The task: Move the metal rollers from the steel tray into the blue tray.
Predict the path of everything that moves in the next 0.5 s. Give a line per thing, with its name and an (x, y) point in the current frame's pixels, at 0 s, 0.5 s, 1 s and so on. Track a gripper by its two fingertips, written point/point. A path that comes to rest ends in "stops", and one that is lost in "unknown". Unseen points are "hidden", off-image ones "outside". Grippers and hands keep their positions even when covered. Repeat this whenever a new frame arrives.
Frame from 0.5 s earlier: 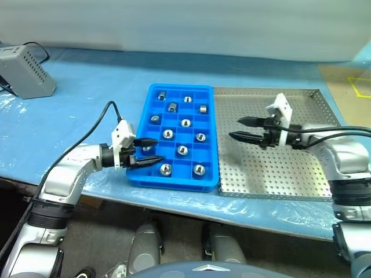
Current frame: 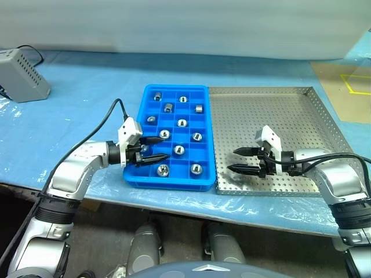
right gripper: (233, 152)/(227, 167) (234, 144)/(227, 158)

